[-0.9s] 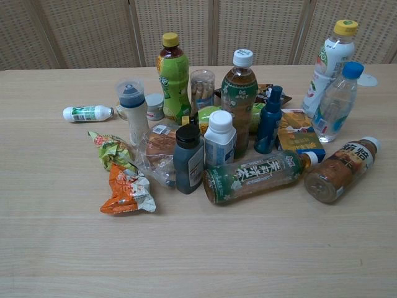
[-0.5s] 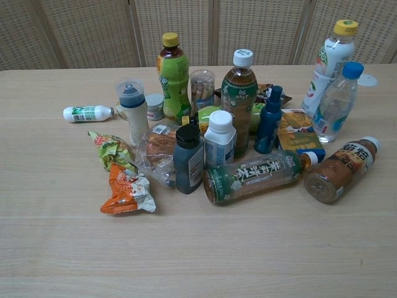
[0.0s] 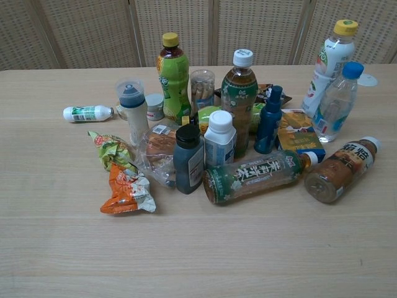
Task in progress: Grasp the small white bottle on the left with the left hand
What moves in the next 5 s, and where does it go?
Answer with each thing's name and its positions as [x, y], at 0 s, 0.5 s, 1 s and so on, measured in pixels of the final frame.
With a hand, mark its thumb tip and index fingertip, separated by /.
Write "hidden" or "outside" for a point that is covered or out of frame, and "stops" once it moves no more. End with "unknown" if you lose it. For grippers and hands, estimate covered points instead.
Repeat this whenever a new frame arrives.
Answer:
small white bottle with green label: [88, 114] [88, 114] [88, 114] [88, 114] [88, 114] [84, 119] [79, 128] [74, 139] [71, 145] stops
left robot hand: outside outside outside [69, 133]/[96, 95] [80, 139]/[106, 103] [73, 145]/[100, 107] [63, 149]/[89, 109] [65, 149]/[89, 108] [65, 154]/[94, 122] [67, 156]/[91, 132] [71, 157]/[87, 138]

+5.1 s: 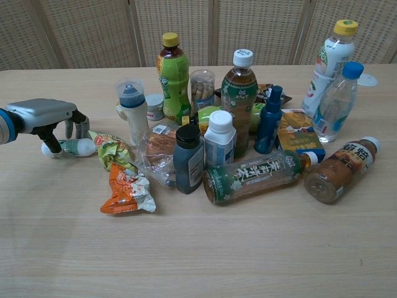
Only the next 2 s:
small white bottle with green label: [70, 148] [70, 147] [63, 122] [30, 9] hidden
left robot hand: [71, 158]/[86, 140] [76, 157]/[84, 139] [70, 131]/[76, 112] outside outside

